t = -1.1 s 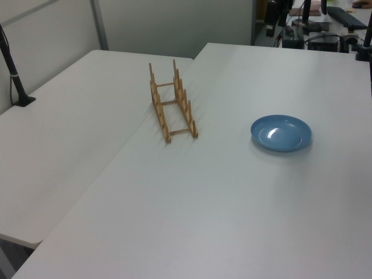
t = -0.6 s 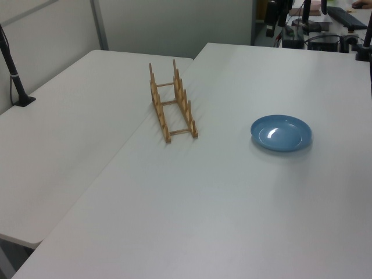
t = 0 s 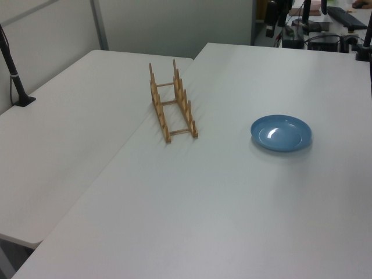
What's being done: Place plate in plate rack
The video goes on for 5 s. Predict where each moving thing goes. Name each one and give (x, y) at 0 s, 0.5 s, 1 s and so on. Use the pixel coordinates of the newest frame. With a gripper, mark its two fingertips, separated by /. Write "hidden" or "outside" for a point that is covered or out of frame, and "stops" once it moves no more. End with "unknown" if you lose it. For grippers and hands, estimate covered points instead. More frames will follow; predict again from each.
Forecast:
blue plate: (281, 133) (281, 133) (281, 133) (281, 133) (281, 133) (281, 133) (280, 134) (272, 136) (262, 123) (242, 90) (213, 56)
gripper: (281, 27)/(270, 37) (280, 28)/(270, 38) (286, 34)/(284, 45) (293, 58)/(294, 69) (292, 90)/(293, 100) (287, 104)/(286, 114) (284, 115)/(281, 123) (278, 121)/(277, 123) (268, 107)/(268, 107) (252, 75)/(252, 76) (226, 31)/(226, 32)

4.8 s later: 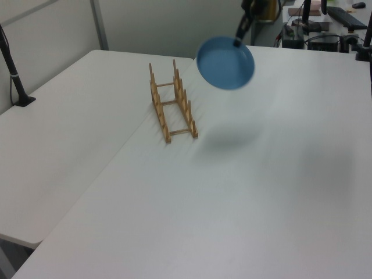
blue plate: (226, 63) (198, 47) (184, 46) (177, 48) (173, 66) (172, 77) (171, 81) (170, 84) stops
gripper: (236, 44)/(236, 45) (213, 28)/(213, 29) (204, 27)/(203, 28) (199, 31)/(198, 32) (193, 49)/(192, 50) (191, 58)/(190, 59) (192, 56)/(186, 64) (198, 36)/(180, 49) (221, 30)/(200, 37) (272, 27)/(249, 34) (289, 33)/(275, 42)

